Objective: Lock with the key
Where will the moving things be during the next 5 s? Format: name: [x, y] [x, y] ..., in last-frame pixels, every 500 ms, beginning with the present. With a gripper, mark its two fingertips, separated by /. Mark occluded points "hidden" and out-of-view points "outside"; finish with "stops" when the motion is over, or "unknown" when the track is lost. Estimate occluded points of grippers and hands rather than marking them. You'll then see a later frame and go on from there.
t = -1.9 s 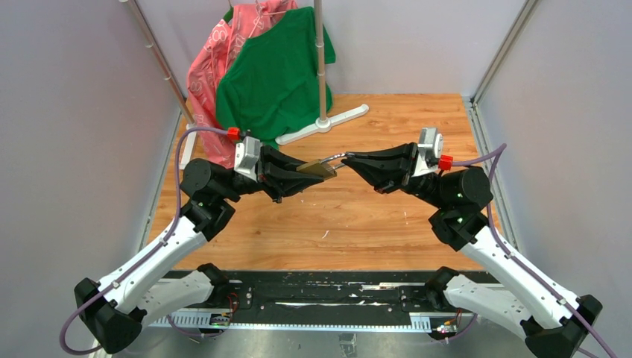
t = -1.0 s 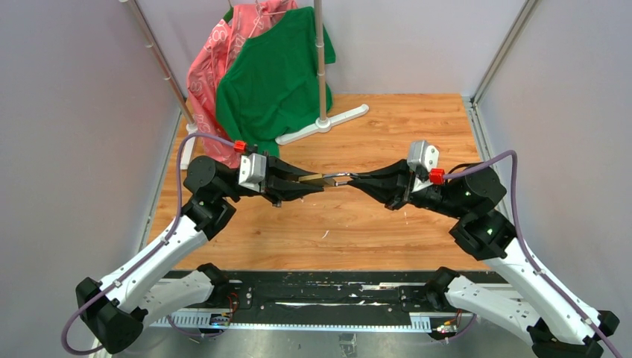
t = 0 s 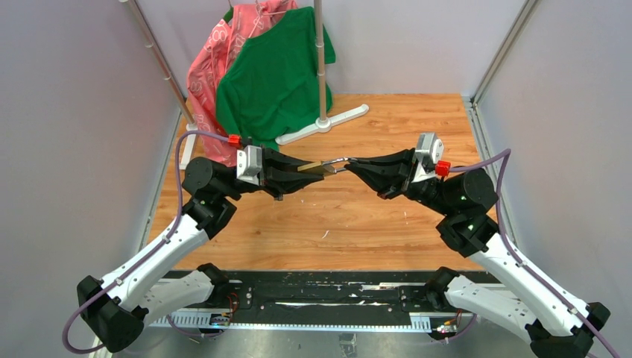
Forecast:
brass padlock: [322, 167] [323, 157] [324, 147] [320, 138] [318, 133] [317, 132] [315, 142] [314, 165] [312, 188] [318, 197] [324, 199]
robot's left gripper: [324, 170]/[324, 174] [328, 159]/[328, 163] [328, 152]/[329, 156] [326, 143]/[327, 147] [324, 140]/[325, 144] [322, 134]/[323, 138] [322, 149]/[322, 153] [318, 165]/[318, 168] [309, 193]/[309, 196] [315, 203]/[315, 206] [322, 203]/[322, 205]
robot's right gripper: [343, 163]/[343, 162] [344, 150]/[344, 149] [342, 140]/[342, 140] [336, 127]/[337, 127] [329, 125]/[330, 125] [328, 119]/[328, 119] [329, 135]/[329, 135] [329, 157]/[329, 157] [326, 188]/[326, 187] [331, 200]/[331, 200] [335, 197]/[335, 196]

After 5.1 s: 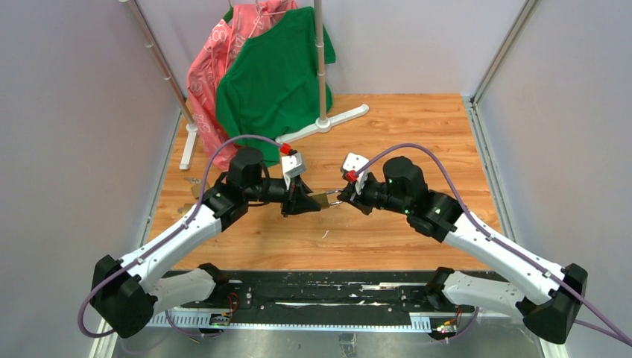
brass padlock: [325, 199] [326, 193] [327, 188] [327, 185] [327, 183] [328, 180] stops
robot's left gripper: [323, 204]/[323, 206] [330, 190]/[330, 193] [327, 190]/[326, 194] [334, 188]/[334, 192] [337, 184]/[336, 188] [337, 181]/[337, 185] [339, 178]/[339, 182] [339, 176]/[338, 181] [338, 176]/[338, 181] [335, 173]/[335, 178] [327, 184]/[327, 188]
robot's right gripper: [335, 197]/[335, 197] [341, 184]/[342, 184] [338, 196]/[338, 196] [340, 191]/[340, 191] [341, 186]/[341, 185] [341, 181]/[341, 181] [342, 177]/[342, 176] [341, 176]/[341, 175] [340, 175]/[340, 175] [339, 171]/[339, 170] [337, 194]/[340, 177]

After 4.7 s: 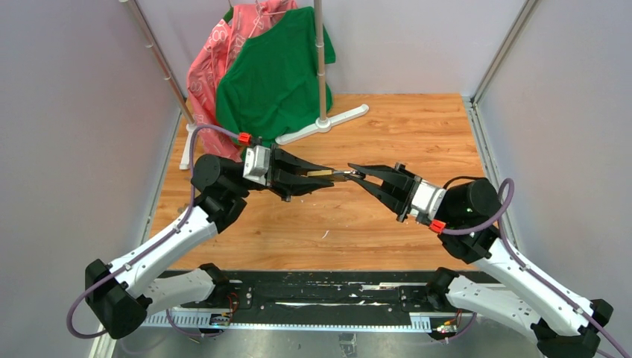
brass padlock: [331, 175] [325, 177] [320, 178] [319, 179] [318, 180] stops
small silver keys: [309, 189] [302, 191] [295, 193] [294, 194] [294, 195] stops
robot's left gripper: [334, 176]/[334, 181] [322, 180]/[322, 184] [316, 177]/[317, 181] [314, 179]/[314, 183] [315, 179]/[315, 183] [315, 181]/[315, 185] [318, 184]/[317, 188] stops
robot's right gripper: [339, 174]/[341, 169] [339, 210]/[341, 188] [351, 206]/[354, 175] [352, 203]/[350, 173] [341, 191]/[340, 183] stops

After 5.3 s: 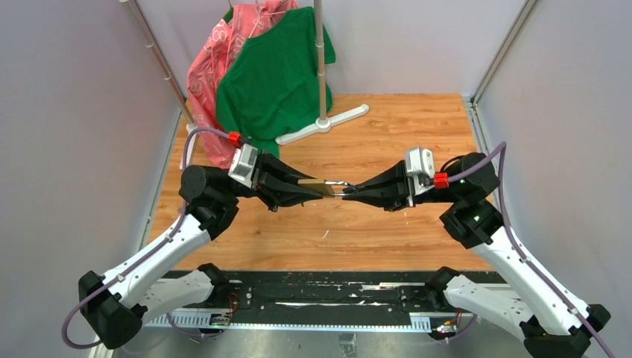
robot's left gripper: [326, 189]/[325, 193] [327, 192]/[325, 197] [324, 184]/[323, 189] [325, 174]/[325, 179] [326, 186]/[326, 189] [320, 188]/[320, 191] [320, 188]/[320, 192] [320, 188]/[320, 191] [321, 187]/[321, 190] [322, 186]/[322, 190] [326, 190]/[326, 194]
robot's right gripper: [339, 193]/[338, 192] [333, 198]/[333, 197] [327, 184]/[327, 183] [326, 174]/[326, 173] [336, 197]/[339, 182] [353, 207]/[357, 184] [350, 194]/[350, 179] [347, 193]/[348, 182] [348, 185]/[348, 185] [348, 183]/[348, 182] [351, 189]/[351, 189]

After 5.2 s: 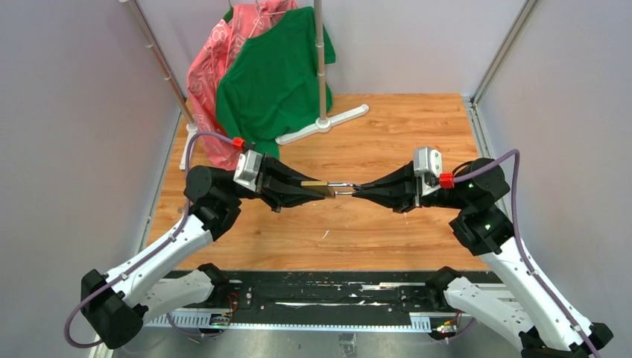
brass padlock: [326, 188] [327, 179] [329, 172] [332, 168] [335, 163] [332, 154] [327, 157] [322, 183] [326, 198] stops
small silver keys: hidden [306, 191] [308, 188] [312, 185] [315, 181] [311, 173] [305, 175] [299, 195] [302, 207] [305, 211] hidden
robot's left gripper: [326, 190]/[325, 195] [328, 184]/[327, 188] [330, 176]/[330, 181] [333, 176]/[333, 180] [339, 167]/[338, 171] [340, 157]/[340, 161] [330, 160]/[330, 164] [326, 196]/[325, 200] stops
robot's right gripper: [350, 189]/[350, 188] [349, 179]/[350, 179] [350, 171]/[350, 170] [348, 172]/[348, 172] [352, 163]/[352, 163] [351, 148]/[351, 148] [340, 154]/[340, 153] [330, 200]/[330, 199] [331, 209]/[330, 196] [347, 212]/[351, 183] [341, 199]/[341, 196]

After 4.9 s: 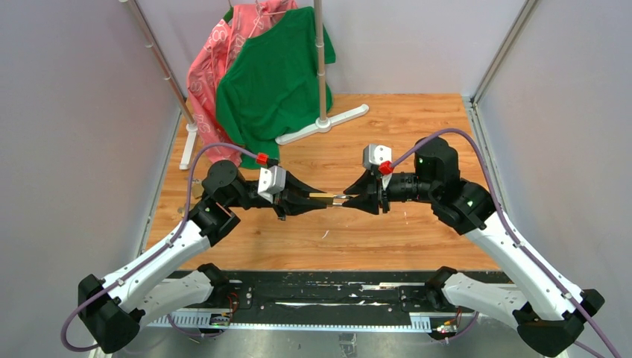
brass padlock: [330, 200] [329, 200] [338, 201] [340, 202] [341, 203] [341, 201] [350, 194] [363, 186] [392, 174] hidden [394, 184]
small silver keys: hidden [306, 201] [316, 204] [317, 203] [317, 208] [321, 203] hidden hidden hidden [321, 182] [321, 182]
robot's left gripper: [327, 199]/[327, 203] [326, 189]/[327, 207] [315, 192]/[316, 211] [321, 193]/[321, 203] [324, 200]/[324, 202] [322, 199]/[322, 199] [304, 189]/[304, 189] [314, 180]/[314, 180] [323, 162]/[319, 190] [252, 157]/[277, 172] [220, 175]/[248, 171]
robot's right gripper: [342, 203]/[343, 193] [343, 198]/[343, 197] [352, 199]/[352, 198] [353, 200]/[353, 199] [354, 201]/[354, 200] [355, 198]/[355, 198] [363, 191]/[363, 190] [372, 188]/[372, 187] [398, 177]/[399, 177] [411, 161]/[412, 161] [401, 178]/[406, 172]

